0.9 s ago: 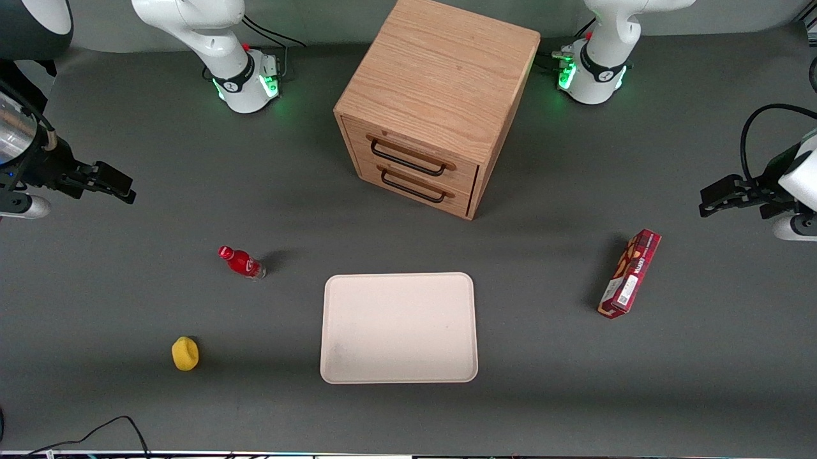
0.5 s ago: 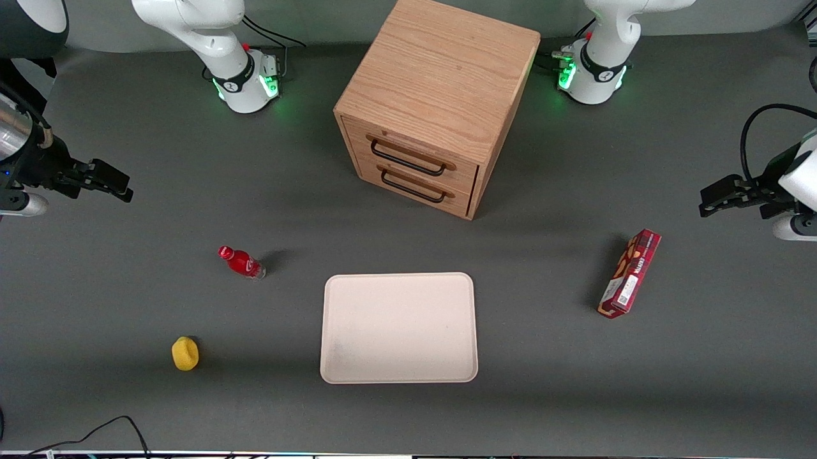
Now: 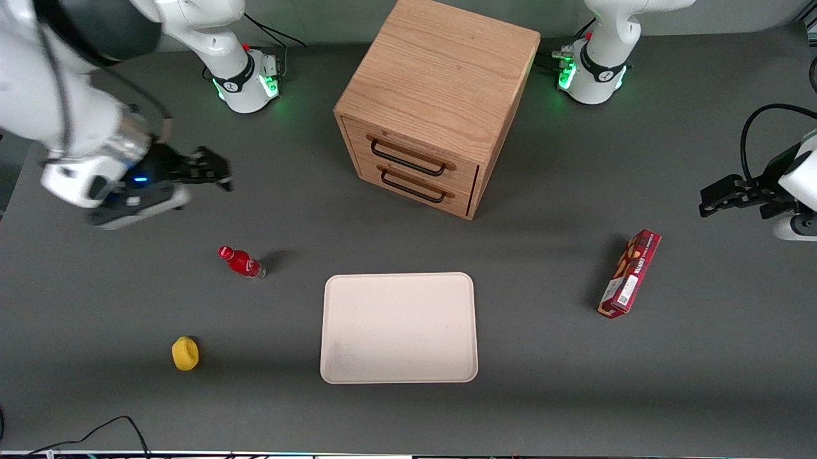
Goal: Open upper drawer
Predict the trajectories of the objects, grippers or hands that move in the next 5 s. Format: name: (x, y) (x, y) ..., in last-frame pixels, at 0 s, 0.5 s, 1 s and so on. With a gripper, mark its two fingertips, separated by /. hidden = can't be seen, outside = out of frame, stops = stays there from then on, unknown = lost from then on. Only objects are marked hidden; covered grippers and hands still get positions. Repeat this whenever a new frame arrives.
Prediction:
wooden upper drawer with dark handle: (429, 101) (429, 101) (429, 101) (429, 101) (429, 101) (428, 103) (415, 135) (403, 166) (396, 182) (391, 194) (388, 203)
gripper: (186, 205)/(232, 187) (329, 201)/(361, 169) (371, 191)/(393, 154) (384, 187)/(403, 151) (388, 197)/(407, 161) (389, 202)/(406, 165) (366, 234)/(384, 198) (338, 264)/(361, 228) (323, 285)/(349, 250) (311, 296)/(338, 261) (315, 298)/(343, 263)

